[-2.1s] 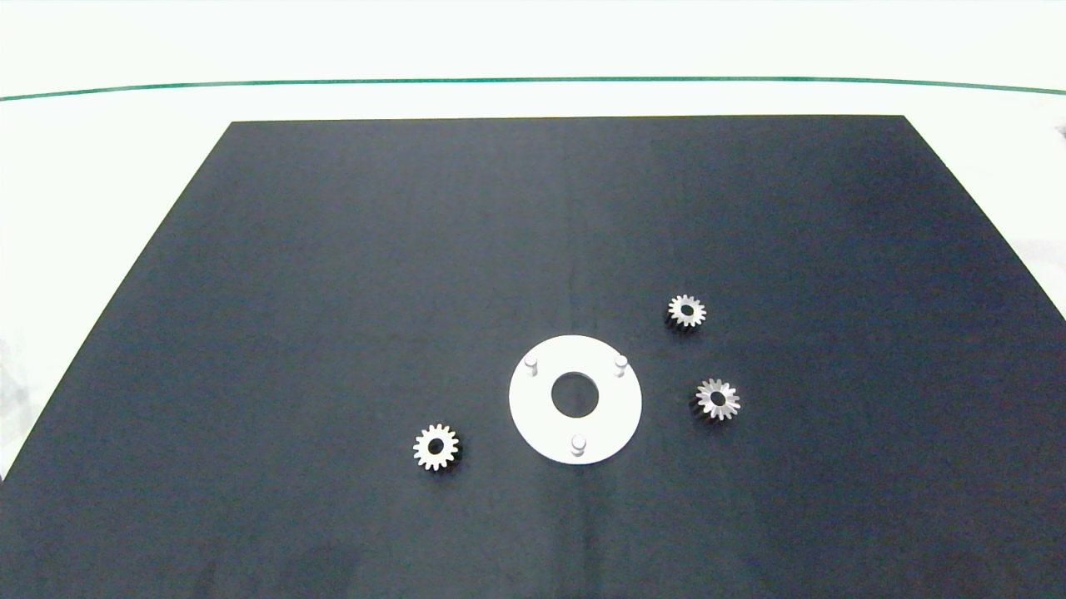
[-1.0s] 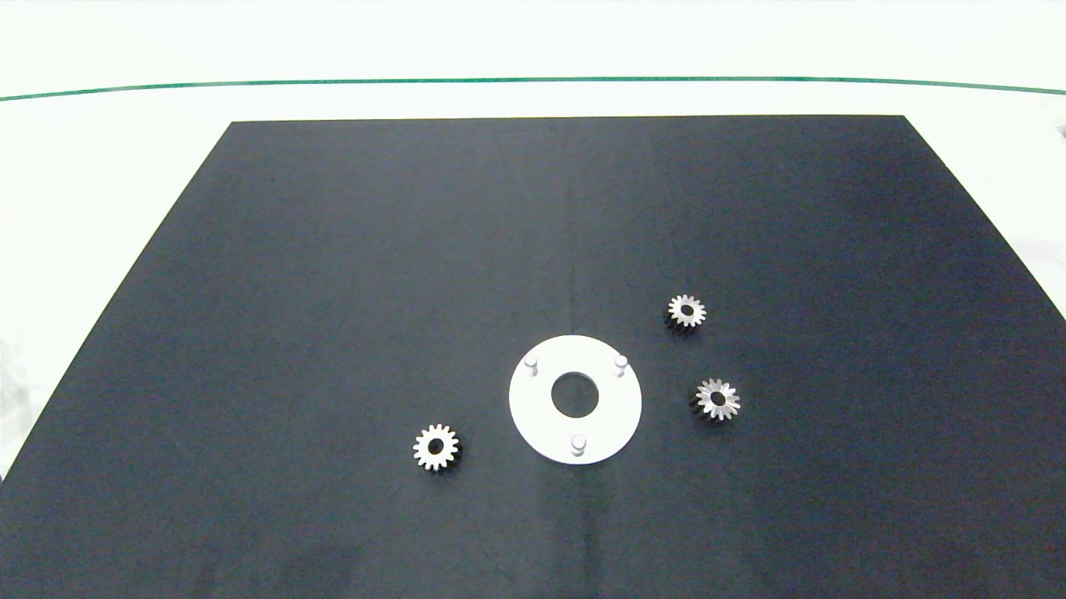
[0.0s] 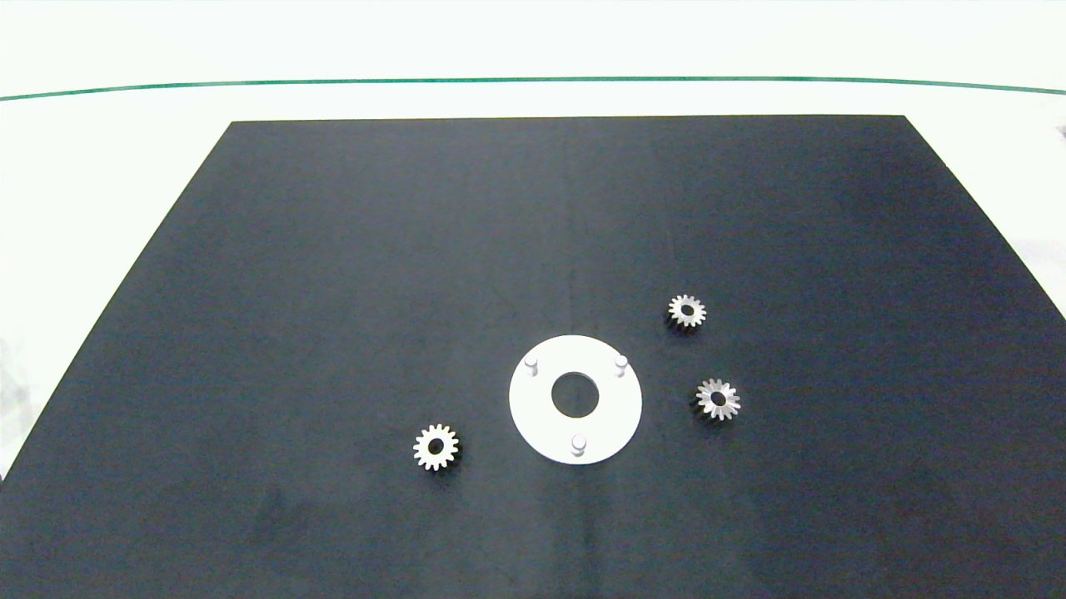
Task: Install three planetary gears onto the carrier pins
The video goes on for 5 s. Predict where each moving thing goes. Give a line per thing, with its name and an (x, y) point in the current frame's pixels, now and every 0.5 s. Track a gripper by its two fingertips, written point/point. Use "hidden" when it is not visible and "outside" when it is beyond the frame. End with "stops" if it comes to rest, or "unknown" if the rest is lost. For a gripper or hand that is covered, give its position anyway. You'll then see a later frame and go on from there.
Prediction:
robot's left gripper: outside outside/(55, 405) outside/(139, 383) (22, 366)/(158, 392) (26, 370)/(161, 398) (24, 369)/(159, 397) (21, 370)/(156, 399) (15, 369)/(152, 398) (9, 368)/(148, 397) stops
robot's right gripper: outside outside (928, 396)/(1011, 331) (808, 368)/(882, 311) (769, 402)/(832, 334) (746, 402)/(809, 337) (727, 417)/(786, 353) (701, 416)/(759, 353) (692, 422)/(748, 362) (692, 417)/(744, 363) (696, 413)/(739, 369)

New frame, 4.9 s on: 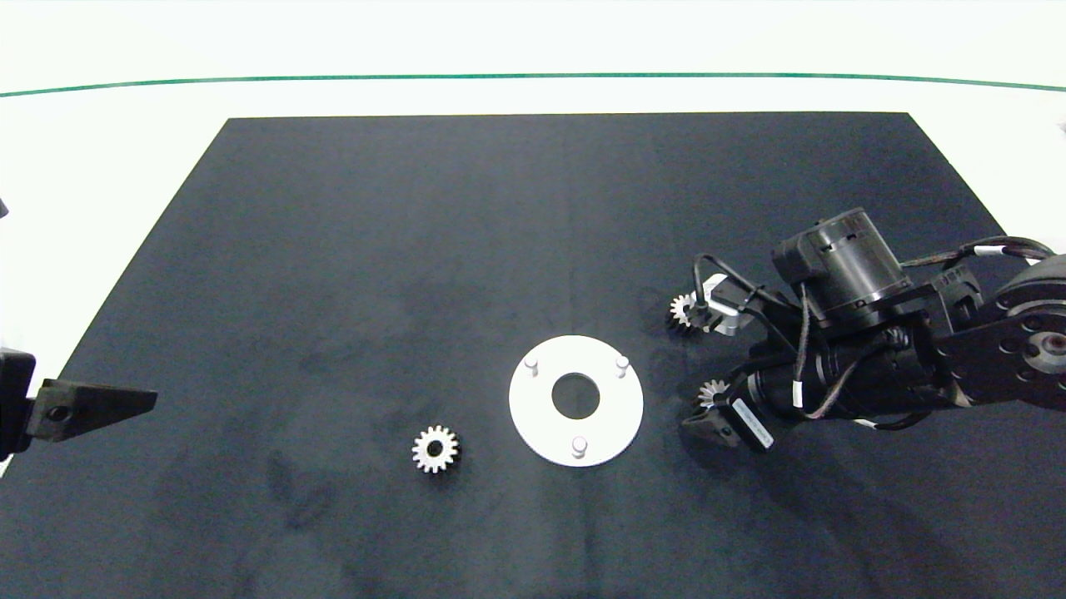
small silver gear: (718, 401) (718, 401) (716, 401) (715, 403) (694, 395) (631, 354) (609, 402) (589, 436) (581, 438) stops
robot's left gripper: (4, 366)/(143, 396) outside/(140, 395) outside/(139, 394) outside/(138, 394) outside/(127, 393) outside/(71, 356) outside/(49, 346) stops
robot's right gripper: (694, 414)/(739, 367) (701, 409)/(737, 372) (703, 408)/(731, 378) (707, 407)/(726, 387) (697, 398)/(708, 386) (628, 353)/(637, 344) (599, 410)/(608, 398) (589, 433)/(598, 421) (577, 434)/(585, 422) stops

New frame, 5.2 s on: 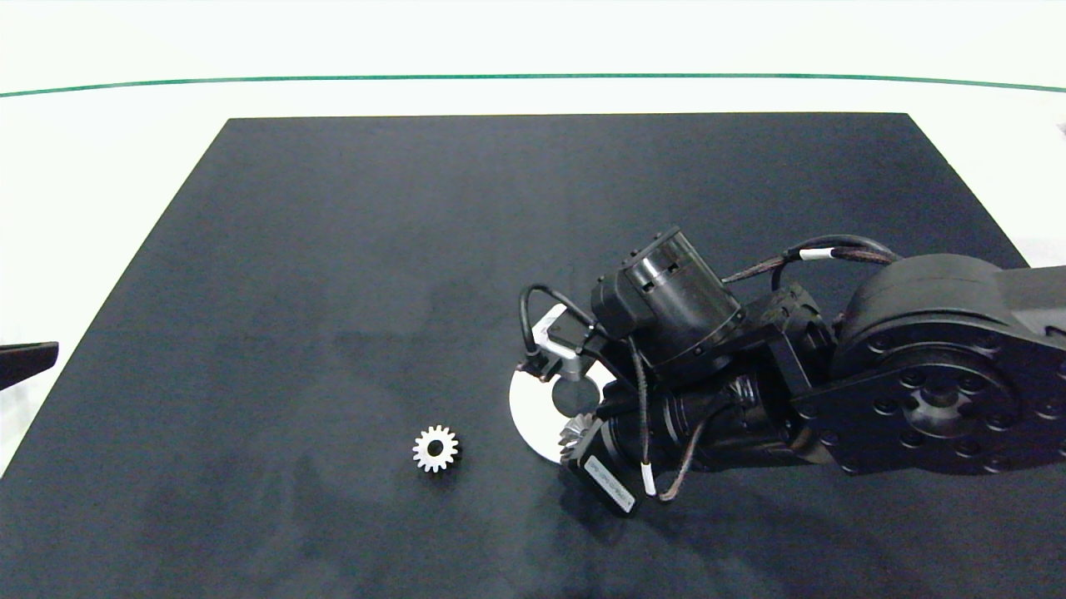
robot's left gripper: outside/(43, 350) outside/(40, 348) outside/(39, 348) outside/(38, 347) outside/(39, 349) outside/(41, 352) outside/(36, 351) outside/(31, 351) outside/(22, 352) outside/(15, 369) outside/(10, 373)
robot's right gripper: (580, 435)/(588, 424) (578, 436)/(587, 424) (581, 435)/(590, 424) (552, 465)/(613, 384) (567, 393)/(637, 325) (650, 290)/(728, 256) (675, 293)/(742, 266) (669, 311)/(722, 288) (668, 319)/(709, 301) (673, 316)/(703, 304) (682, 318)/(701, 310)

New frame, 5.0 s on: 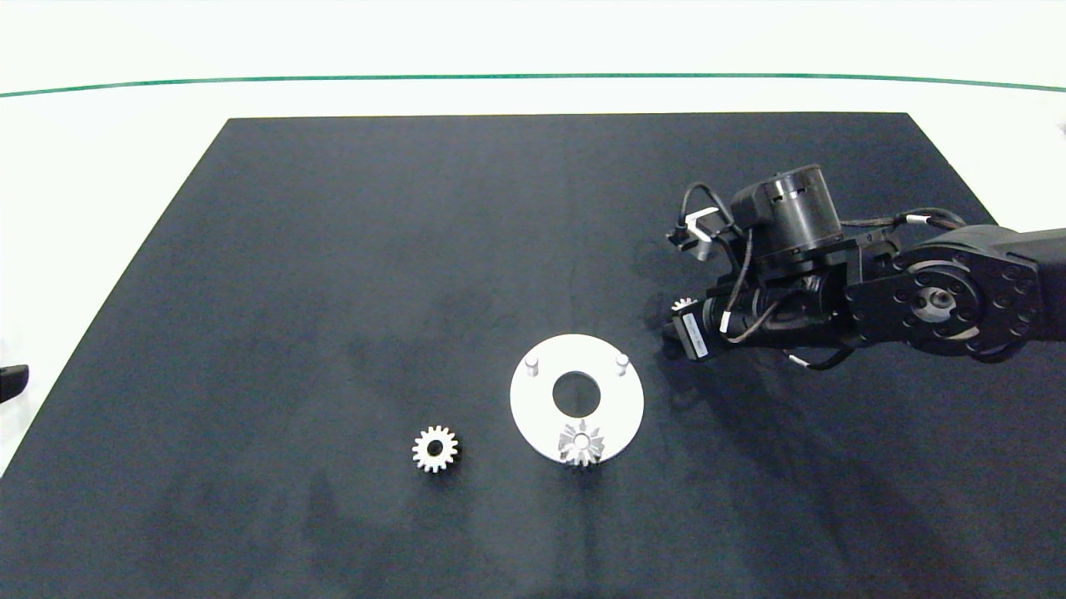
small silver gear: (686, 314) (665, 325) (643, 335) (625, 344) (620, 347) (618, 348) (619, 349) (621, 350) (625, 353) (625, 360) (625, 364)
robot's left gripper: outside/(10, 373) outside/(11, 375) outside/(8, 373) outside/(3, 373) outside outside outside outside outside outside outside/(61, 407)
robot's right gripper: (682, 318)/(701, 310) (659, 321)/(679, 311) (631, 341)/(650, 329) (620, 351)/(639, 339) (614, 352)/(633, 340) (612, 356)/(630, 344) (615, 356)/(633, 345) (619, 355)/(638, 344) (620, 359)/(638, 348) (593, 378)/(666, 331) (662, 355)/(748, 306)

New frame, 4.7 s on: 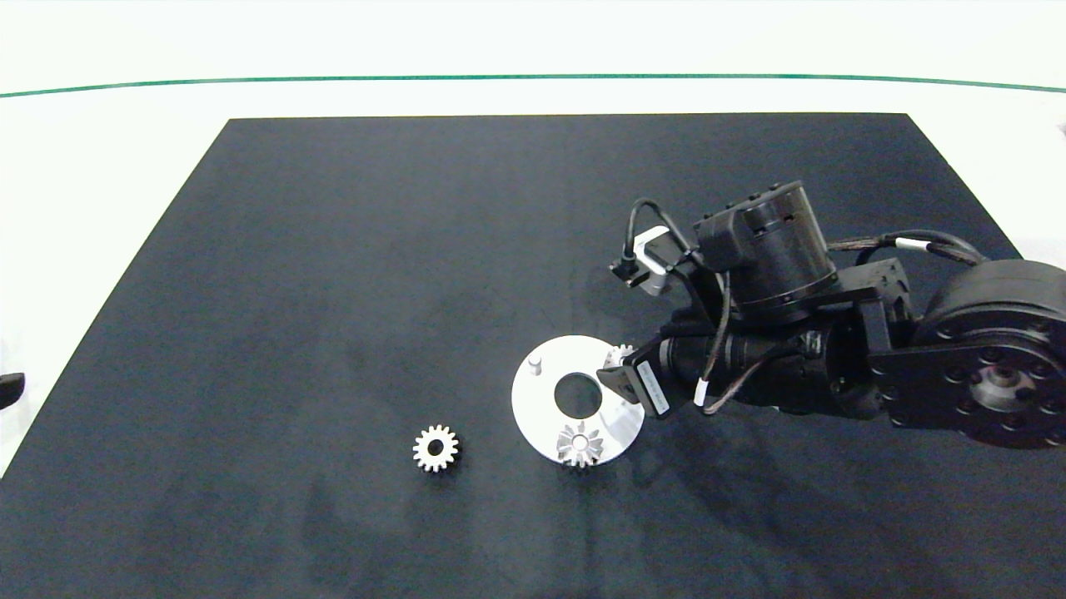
robot's left gripper: outside/(8, 382) (39, 344)/(147, 427) (268, 364)/(351, 450) (336, 406)/(404, 490) (386, 407)/(456, 483) (423, 412)/(500, 483) (431, 414)/(505, 479) (416, 421)/(488, 482) (417, 425)/(480, 479) (422, 424)/(475, 470) (426, 431)/(467, 467)
robot's right gripper: (601, 370)/(675, 323) (761, 341)/(867, 285) (1036, 300)/outside outside (1036, 318)/outside (1021, 326)/outside (1021, 327)/outside (1021, 327)/outside (1020, 328)/outside (1026, 328)/outside (1029, 328)/outside

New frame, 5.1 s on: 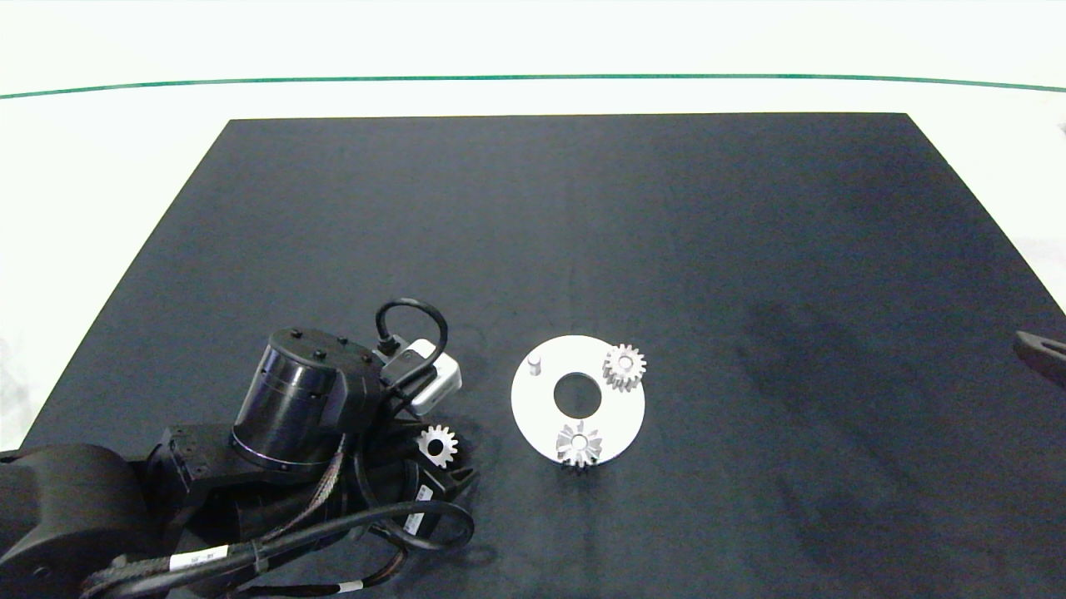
small silver gear: (436, 448) (436, 452) (436, 456) (442, 450) (455, 432) (478, 375) (528, 344) (537, 352) stops
robot's left gripper: (427, 433)/(466, 468) (424, 443)/(452, 470) (425, 451)/(442, 467) (440, 453)/(449, 462) (451, 432)/(459, 438) (477, 378)/(480, 380) (526, 350)/(528, 352) (535, 360)/(537, 362) (532, 358)/(534, 360) (530, 353)/(533, 355) (527, 351)/(529, 353)
robot's right gripper: (1029, 328)/outside (1033, 334)/outside (1039, 338)/outside (1037, 341)/outside (1036, 342)/outside (1035, 342)/outside (1037, 344)/outside (1040, 346)/outside (1035, 354)/outside stops

